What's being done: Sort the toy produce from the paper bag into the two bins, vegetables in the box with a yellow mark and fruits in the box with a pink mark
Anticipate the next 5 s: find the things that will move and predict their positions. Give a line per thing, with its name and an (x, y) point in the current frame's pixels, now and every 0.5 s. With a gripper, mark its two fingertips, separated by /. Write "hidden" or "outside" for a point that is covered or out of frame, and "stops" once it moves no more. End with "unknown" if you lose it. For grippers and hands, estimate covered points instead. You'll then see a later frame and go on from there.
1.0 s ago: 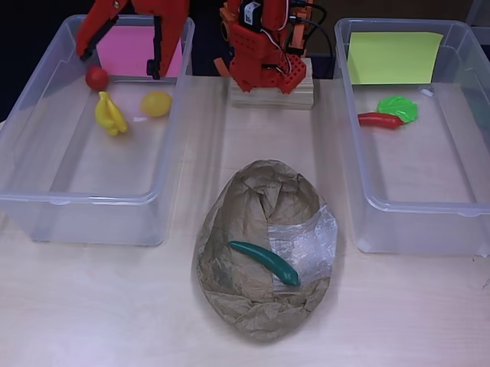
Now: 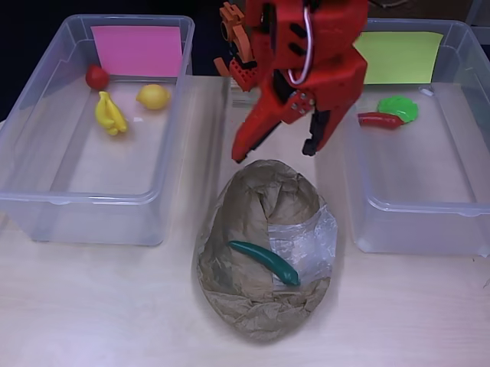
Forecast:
dark green toy cucumber: (269, 261) (269, 261) (269, 261) (269, 261) (269, 261) (268, 261) (276, 234) (315, 135) (402, 92) (418, 122) (415, 139)
gripper: (308, 150)/(245, 162) (321, 198)/(266, 225) (323, 216)/(273, 250) (310, 225)/(262, 258) (288, 250)/(248, 279) (284, 250)/(261, 267) (278, 237)/(273, 240) (316, 144)/(310, 147) (402, 95)/(397, 97) (430, 123)/(419, 127) (443, 120)/(416, 134)

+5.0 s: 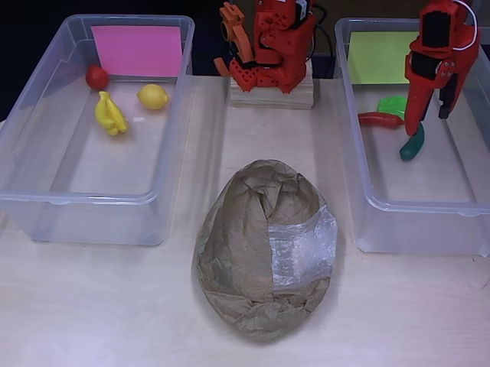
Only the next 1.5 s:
gripper: (442, 119)/(417, 133) (375, 139)/(361, 153) (289, 154)/(280, 154) (265, 143)/(256, 140)

